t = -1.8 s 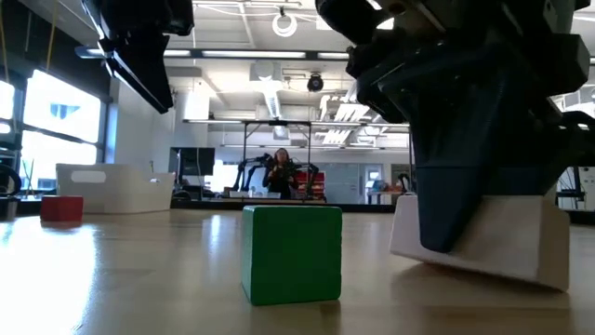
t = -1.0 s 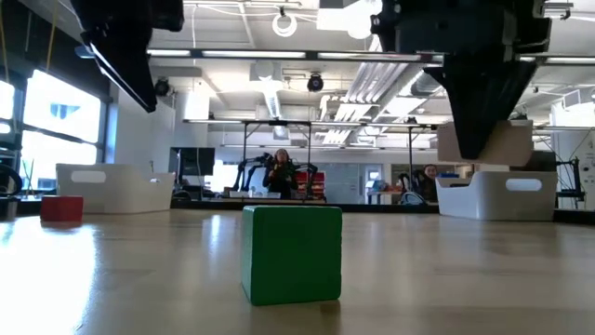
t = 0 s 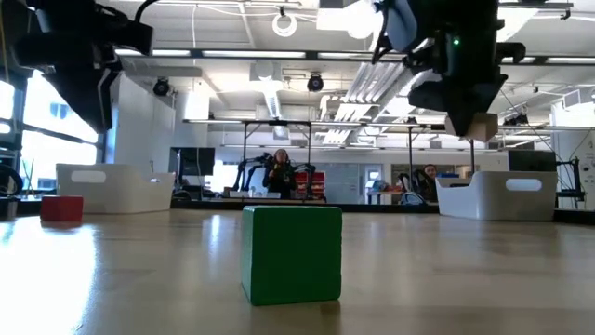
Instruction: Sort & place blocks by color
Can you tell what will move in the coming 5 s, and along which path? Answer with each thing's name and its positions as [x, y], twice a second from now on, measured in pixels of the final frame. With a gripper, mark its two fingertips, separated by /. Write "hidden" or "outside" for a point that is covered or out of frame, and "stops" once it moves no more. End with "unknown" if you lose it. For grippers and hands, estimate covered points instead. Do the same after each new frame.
plain wooden block: [471, 126] [491, 129] [496, 154] hidden hidden hidden hidden hidden hidden hidden hidden
red block: [61, 208] [61, 208] [61, 208] [61, 208] [61, 208] [61, 208] [61, 208] [63, 206] [64, 205] [71, 201] [83, 196]
robot's left gripper: [111, 127]/[104, 131] [100, 111]/[87, 112] [97, 98]/[78, 97] [89, 99]/[66, 97] [83, 120]/[59, 119] [80, 130]/[54, 130] [83, 152]/[62, 151] [91, 170]/[70, 170] [77, 190]/[50, 192] [78, 202]/[50, 205] [72, 203]/[57, 205]
robot's right gripper: [463, 135]/[471, 128] [472, 120]/[482, 116] [491, 161]/[500, 157] [474, 175]/[488, 169] [460, 166]/[476, 160] [436, 149]/[452, 145] [426, 140]/[441, 138] [423, 139]/[439, 137] stops

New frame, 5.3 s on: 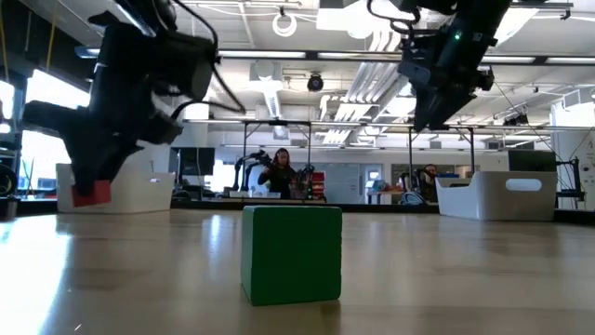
red block: [91, 193] [129, 150] [138, 126] [147, 131] [145, 134] hidden hidden hidden hidden [152, 183] [152, 183]
robot's left gripper: [97, 191]/[84, 193] [134, 138]/[128, 141] [136, 118]/[138, 122] [146, 128]/[152, 130] [141, 131]/[148, 133] [133, 149]/[140, 152] [128, 159]/[138, 165] [126, 156]/[137, 161] [142, 132]/[151, 129] [170, 95]/[172, 74] outside
robot's right gripper: [418, 132]/[431, 131] [381, 107]/[390, 113] [369, 69]/[373, 87] [350, 4]/[349, 32] outside/[355, 22] outside/[355, 22] [367, 2]/[364, 31] outside/[363, 25] outside outside outside

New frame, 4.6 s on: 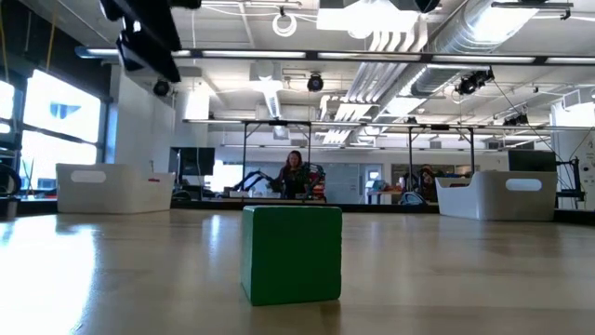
green cube: [291, 255] [291, 255] [291, 255] [291, 255] [291, 255] [291, 255] [291, 255] [291, 255] [282, 247] [216, 210] [125, 156]
robot's left gripper: [175, 85]/[175, 60] outside outside outside [271, 88]/[277, 60] [288, 130]/[298, 103] [288, 174]/[299, 151] [284, 239]/[293, 244] [299, 259]/[305, 271] [223, 230]/[213, 237] [142, 152]/[129, 157]
robot's right gripper: outside outside outside outside outside outside outside outside outside/[373, 1] outside/[374, 2] outside/[376, 7]

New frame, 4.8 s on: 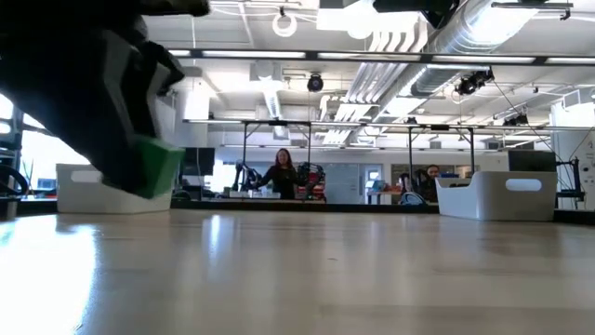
green cube: [149, 167] [89, 140] [29, 113] hidden hidden hidden hidden hidden hidden hidden hidden
robot's left gripper: [164, 182]/[150, 188] [107, 133]/[95, 139] [46, 97]/[29, 93] outside outside outside [133, 78]/[106, 51] [167, 23]/outside [153, 40]/[136, 16] [149, 81]/[132, 62] [145, 110]/[130, 96]
robot's right gripper: outside/[375, 5] outside/[379, 11] outside/[381, 15] outside/[381, 16] outside/[379, 18] outside/[377, 17] [376, 5]/[372, 21] outside/[407, 10] [445, 2]/[436, 23] [454, 44]/[444, 61] [457, 102]/[450, 117]

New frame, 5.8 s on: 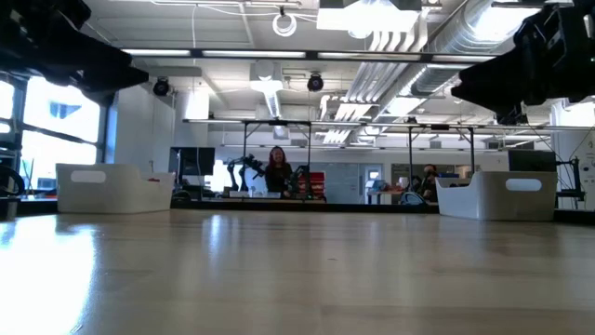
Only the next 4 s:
robot's left gripper: [148, 79]/[132, 64] [104, 20]/outside [88, 34]/[34, 5] [90, 35]/[38, 10] stops
robot's right gripper: [458, 75]/[451, 90] [470, 80]/[460, 95] stops

